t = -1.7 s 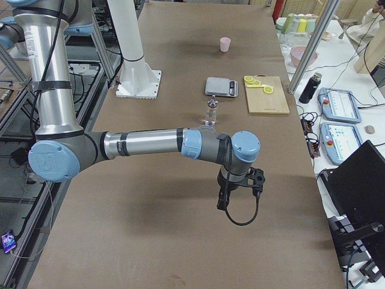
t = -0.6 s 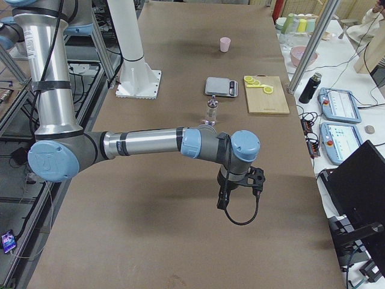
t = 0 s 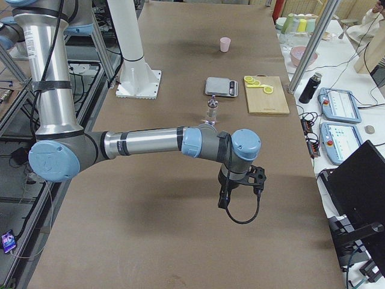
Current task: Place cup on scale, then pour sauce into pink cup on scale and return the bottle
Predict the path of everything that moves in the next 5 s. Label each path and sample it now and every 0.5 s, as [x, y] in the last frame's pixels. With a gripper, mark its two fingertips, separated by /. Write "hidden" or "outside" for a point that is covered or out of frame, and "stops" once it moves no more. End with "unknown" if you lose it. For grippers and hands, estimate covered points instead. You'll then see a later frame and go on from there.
robot's left gripper: outside outside outside outside outside/[234, 6] [236, 14]/[237, 20] [230, 30]/[232, 35] [227, 33]/[228, 39] [225, 37]/[226, 41] stops
robot's right gripper: [224, 183]/[221, 205] [225, 182]/[222, 204] [225, 182]/[222, 203] [225, 181]/[222, 203] [226, 179]/[224, 200] [227, 177]/[225, 198] [227, 176]/[225, 197] [227, 176]/[225, 197] [227, 176]/[225, 197] [228, 173]/[227, 194] [239, 154]/[239, 175]

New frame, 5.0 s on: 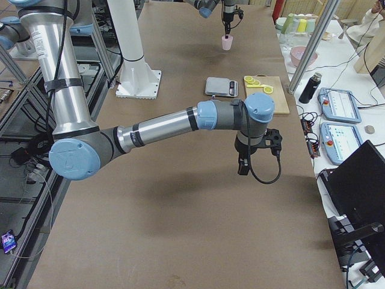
pink cup: [227, 43] [229, 47] [230, 52] [227, 62] [224, 71] [222, 78] stops
robot's left gripper: [227, 39]/[227, 39] [233, 37]/[233, 37] [229, 50]/[229, 50] [226, 65]/[226, 65] [221, 73]/[221, 73] [223, 67]/[225, 71] [226, 53]/[229, 59] [226, 48]/[229, 54] stops
robot's right gripper: [239, 153]/[240, 174] [251, 133]/[255, 152] [256, 119]/[262, 138] [254, 109]/[260, 126] [248, 104]/[254, 121] [238, 92]/[245, 107] [217, 78]/[221, 91] [201, 82]/[206, 95] [195, 89]/[200, 100] [195, 102]/[200, 113] [197, 108]/[202, 119]

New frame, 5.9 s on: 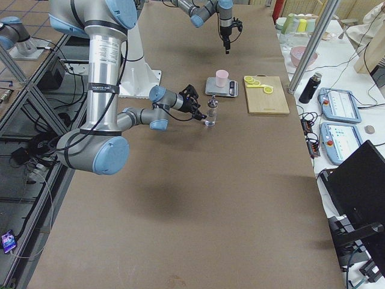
clear glass sauce bottle: [211, 112] [211, 112] [211, 112] [211, 112] [211, 112] [216, 108] [224, 100] [229, 94] [229, 90] stops
robot's left gripper: [226, 47]/[228, 54] [226, 47]/[228, 54] [226, 48]/[228, 55] [226, 48]/[229, 55] [226, 48]/[229, 55] [227, 47]/[229, 54] [230, 42]/[232, 49] [236, 29]/[236, 36] [238, 21]/[236, 29] stops
robot's right gripper: [201, 108]/[207, 118] [205, 107]/[211, 117] [208, 108]/[215, 117] [210, 107]/[216, 116] [212, 107]/[218, 116] [216, 106]/[220, 113] [226, 96]/[231, 102] [232, 89]/[238, 92] [228, 89]/[233, 87] [226, 88]/[231, 83] [228, 88]/[232, 80]

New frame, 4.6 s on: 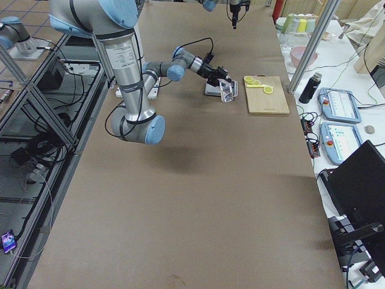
clear glass sauce bottle: [226, 89] [228, 87] [229, 85] [231, 84] [233, 84] [234, 84] [235, 84] [238, 92] [240, 101] [240, 110] [240, 115]
robot's right gripper: [226, 88]/[231, 83] [228, 88]/[232, 80] [229, 87]/[233, 78] [232, 86]/[236, 77] [235, 83]/[238, 74] [234, 87]/[237, 79] [235, 86]/[240, 82] [239, 87]/[244, 87] [243, 99]/[248, 105] [245, 107]/[248, 115] [243, 112]/[246, 120]

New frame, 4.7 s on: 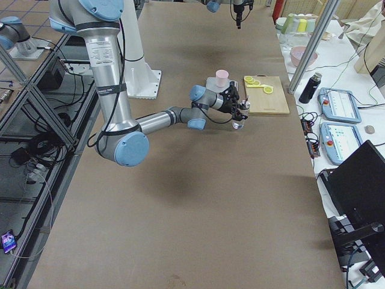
robot's left gripper: [241, 21]/[240, 29] [241, 21]/[240, 29] [241, 21]/[240, 29] [241, 21]/[240, 29] [241, 21]/[240, 29] [241, 21]/[240, 29] [241, 20]/[240, 28] [243, 13]/[242, 21] outside/[242, 3] outside outside
robot's right gripper: [244, 109]/[247, 117] [242, 113]/[246, 122] [241, 114]/[245, 122] [241, 115]/[244, 123] [239, 112]/[244, 123] [234, 112]/[239, 123] [226, 106]/[231, 119] [231, 109]/[236, 124] [235, 133]/[240, 150] [226, 171]/[234, 190] [218, 181]/[222, 202]

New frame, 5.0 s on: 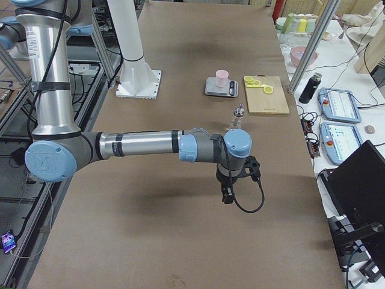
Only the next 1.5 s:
robot's right gripper: [218, 181]/[222, 203] [217, 186]/[219, 208] [216, 188]/[217, 211] [216, 189]/[217, 211]

